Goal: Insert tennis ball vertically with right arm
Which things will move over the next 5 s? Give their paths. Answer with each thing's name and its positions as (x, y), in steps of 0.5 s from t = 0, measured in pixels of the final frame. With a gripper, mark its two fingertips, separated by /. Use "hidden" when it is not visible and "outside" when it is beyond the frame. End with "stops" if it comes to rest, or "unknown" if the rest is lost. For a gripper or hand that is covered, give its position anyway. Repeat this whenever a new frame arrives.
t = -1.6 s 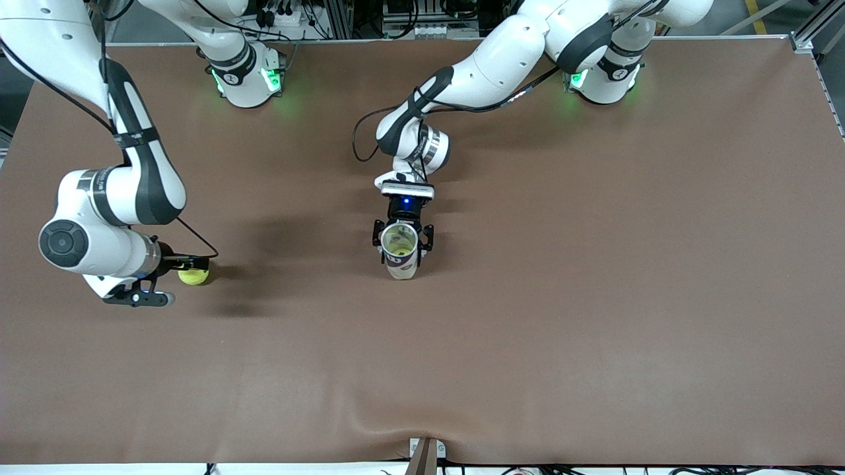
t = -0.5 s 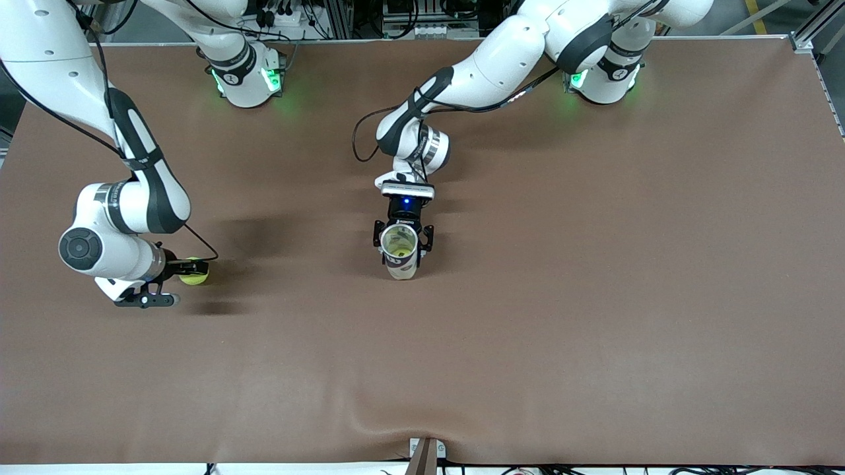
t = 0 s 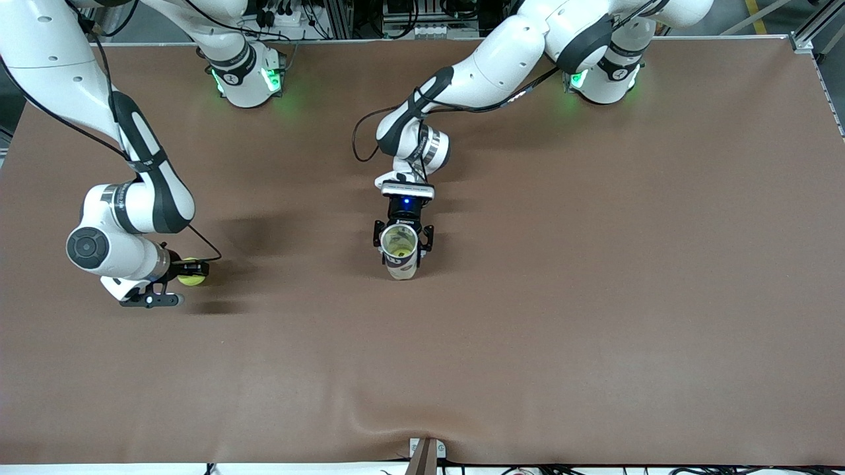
yellow tennis ball: (193, 273) (251, 267) (310, 260) (359, 249) (393, 242) stops
robot's right gripper: (177, 272)/(202, 272) (196, 279)/(223, 281) (300, 254)/(326, 265) (367, 233)/(390, 249) (384, 230)/(407, 246) (384, 231)/(407, 247) (379, 228)/(411, 251) (333, 235)/(367, 259) (199, 233)/(241, 251) (113, 209)/(164, 218) (50, 197)/(107, 199)

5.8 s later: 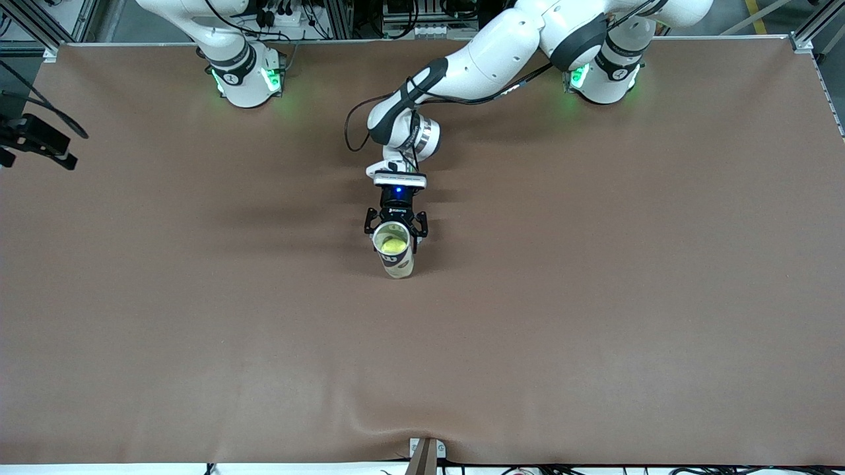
robot's left gripper: (377, 251)/(413, 253) (381, 252)/(417, 252) (385, 247)/(420, 244) (380, 241)/(415, 236) (372, 229)/(408, 222) (364, 217)/(401, 209) (361, 214)/(399, 207) (375, 220)/(417, 214) (441, 251)/(487, 242) (514, 281)/(562, 270) (560, 288)/(608, 278)
robot's right gripper: (17, 162)/(74, 164) (37, 158)/(90, 159) (40, 158)/(93, 159) (40, 158)/(93, 159) (35, 158)/(89, 160) (23, 157)/(76, 160) outside/(47, 158) outside/(42, 156) outside/(47, 152) outside/(41, 147) outside/(43, 133)

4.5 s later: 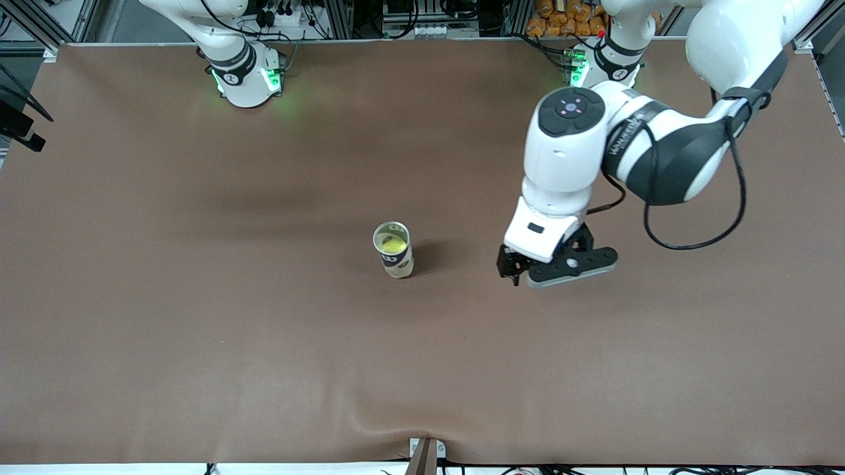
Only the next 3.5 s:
robot's left gripper: (515, 281)/(563, 270) (561, 287)/(610, 278) (602, 272)/(653, 268) (663, 267)/(718, 267) (711, 249)/(768, 254) (721, 245)/(780, 248) (739, 239)/(798, 242) (752, 183)/(817, 184)
robot's right gripper: outside/(41, 147) outside/(43, 133) outside/(34, 130) stops

